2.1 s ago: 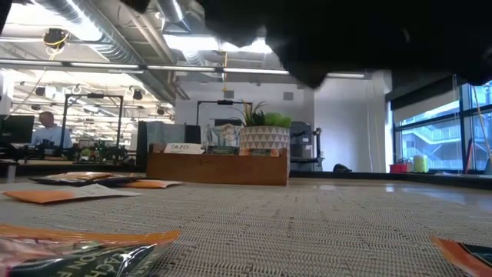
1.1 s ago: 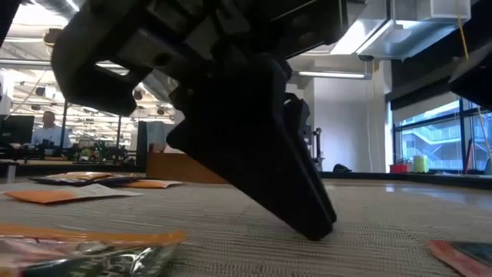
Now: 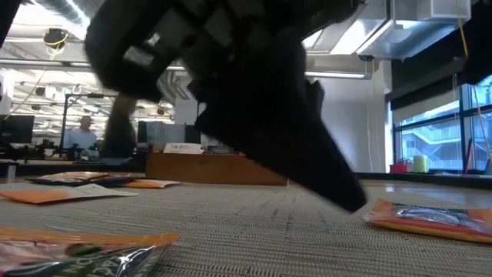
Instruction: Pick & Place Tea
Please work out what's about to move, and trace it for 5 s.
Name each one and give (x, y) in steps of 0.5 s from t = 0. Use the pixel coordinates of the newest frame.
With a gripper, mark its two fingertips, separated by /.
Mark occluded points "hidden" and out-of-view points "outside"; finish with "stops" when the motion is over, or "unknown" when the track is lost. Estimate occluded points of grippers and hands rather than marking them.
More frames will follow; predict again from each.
orange foil tea packet: (434, 220) (434, 220) (440, 219) (445, 218) (447, 220) (448, 223) (449, 225) (446, 224) (438, 218) (424, 203) (409, 188)
robot's left gripper: (357, 198)/(355, 205) (390, 169)/(395, 170) (391, 174)/(397, 178) (383, 221)/(386, 232) (383, 225)/(386, 236) (383, 227)/(386, 238) (377, 232)/(380, 244) (377, 234)/(380, 245) (379, 229)/(384, 240) (382, 225)/(389, 235) (369, 195)/(371, 201)
robot's right gripper: (482, 75)/(477, 84) outside (435, 102)/(438, 141) (446, 118)/(453, 153) (487, 204)/outside outside outside outside outside (480, 217)/outside (470, 219)/(470, 220)

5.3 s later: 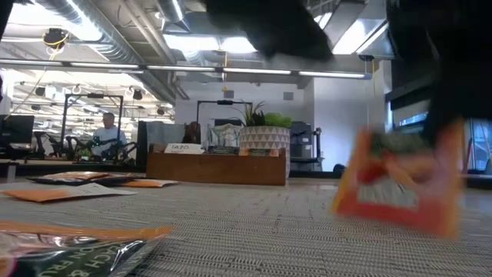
orange foil tea packet: (400, 178) (302, 106) (267, 128) (261, 153) (259, 163) (259, 163) (259, 163) (259, 163) (259, 163) hidden hidden
robot's left gripper: (333, 63)/(328, 51) outside outside outside (174, 2)/outside (174, 3)/outside outside (19, 92)/outside outside outside outside
robot's right gripper: (428, 139)/(428, 139) (306, 77)/(306, 77) (273, 110)/(273, 110) (268, 145)/(268, 145) (267, 154)/(267, 153) (256, 125)/(257, 124) (227, 82)/(230, 87) outside outside/(194, 39) (131, 170)/(187, 230) (77, 95)/(157, 197)

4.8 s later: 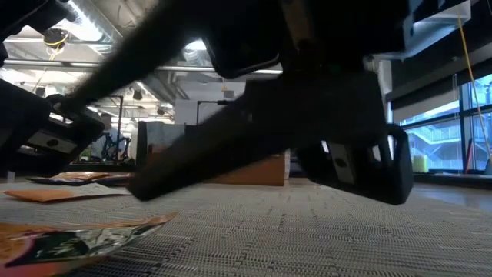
orange foil tea packet: (52, 246) (52, 246) (61, 245) (72, 236) (80, 230) (85, 225) (153, 170) (273, 98) (271, 117) (270, 135) (266, 117)
white and orange Tazo tea packet: (67, 193) (68, 192) (68, 192) (71, 192) (73, 192) (78, 192) stops
robot's left gripper: outside outside outside (35, 253)/outside (52, 246)/outside (52, 243)/outside (70, 74)/(13, 43) (124, 16)/outside (135, 74)/(125, 66) (141, 80)/(132, 73) (149, 85)/(143, 79)
robot's right gripper: (83, 120)/(146, 194) (88, 116)/(167, 211) (89, 136)/(204, 250) (100, 148)/(187, 234) (162, 210)/(202, 242) (178, 223)/(180, 225) (238, 97)/(238, 98) (284, 91)/(284, 91) (284, 110)/(284, 110) (280, 125)/(280, 125) (274, 107)/(274, 107)

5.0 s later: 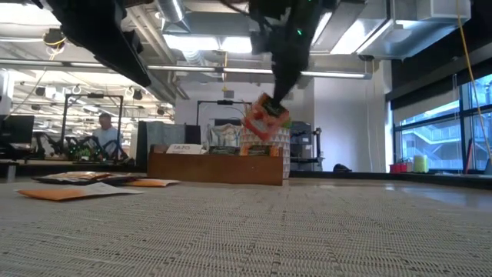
orange foil tea packet: (266, 117) (265, 134) (264, 138) (262, 158) (261, 162) stops
white and orange Tazo tea packet: (78, 192) (78, 192) (78, 192) (78, 192) (78, 192) (78, 192) (78, 192) (78, 192) (95, 191) (124, 189) (130, 189)
black foil tea packet: (102, 180) (102, 180) (102, 180) (102, 180) (102, 180) (102, 180) (102, 180) (102, 180) (107, 180) (118, 181) (123, 182)
robot's left gripper: (149, 85)/(143, 79) (147, 90)/(142, 84) (148, 90)/(142, 84) (148, 90)/(142, 84) (112, 122)/(105, 118) (71, 143)/(51, 135) (55, 198)/(32, 197) (56, 199)/(30, 200) (67, 195)/(44, 196) (96, 212)/(79, 216) (97, 212)/(79, 215)
robot's right gripper: (274, 107)/(274, 107) (272, 117)/(272, 117) (271, 121)/(271, 121) (272, 122)/(271, 122) (215, 91)/(217, 94) (170, 95)/(174, 103) (146, 89)/(161, 115) (141, 151)/(159, 175) (147, 167)/(165, 187) (150, 170)/(169, 191) (166, 184)/(174, 194)

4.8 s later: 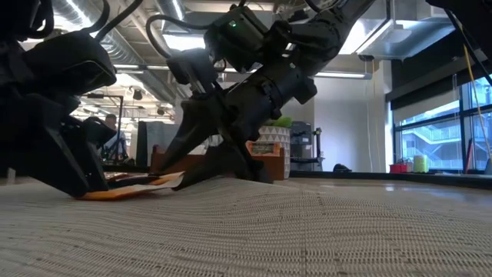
white and orange Tazo tea packet: (131, 189) (128, 190) (147, 175) (172, 119) (190, 106) (188, 105) (185, 131) (184, 149) (183, 157) stops
black foil tea packet: (123, 182) (123, 182) (117, 182) (113, 182) (108, 183) stops
robot's left gripper: (96, 212)/(79, 215) (97, 211)/(79, 213) (72, 181)/(45, 175) (31, 198)/(10, 195) (15, 200)/outside (48, 121)/(23, 102) (78, 34)/(54, 7) (79, 54)/(58, 31) (81, 59)/(62, 38) (82, 60)/(63, 39) (104, 105)/(92, 96)
robot's right gripper: (163, 180)/(177, 196) (173, 192)/(174, 193) (184, 168)/(185, 169) (198, 96)/(198, 97) (206, 94)/(206, 94) (200, 93)/(201, 93) (198, 119)/(199, 119) (198, 142)/(198, 142) (197, 145)/(198, 145) (191, 139)/(195, 139) (181, 112)/(184, 118)

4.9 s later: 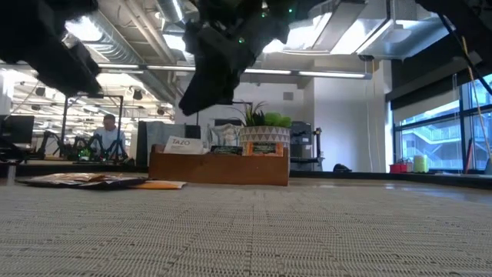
black foil tea packet: (108, 183) (112, 183) (115, 183) (115, 183) (115, 183) (116, 183) (121, 184) (125, 185) (125, 184) (125, 183) (139, 165)
robot's left gripper: (100, 90)/(85, 78) (89, 169)/(80, 168) (88, 192)/(79, 195) (88, 192)/(80, 195) (89, 192)/(81, 194) (90, 192)/(81, 194) (93, 190)/(85, 191) (101, 188)/(92, 189) (114, 188)/(108, 189) (118, 187)/(111, 188) (124, 141)/(116, 135)
robot's right gripper: (182, 107)/(186, 113) (149, 120)/(155, 129) (151, 137)/(154, 139) (147, 173)/(143, 159) (140, 183)/(135, 164) (143, 187)/(135, 168) (162, 193)/(150, 175) (159, 194)/(146, 175) (160, 196)/(148, 177) (157, 187)/(152, 178) (162, 163)/(160, 160)

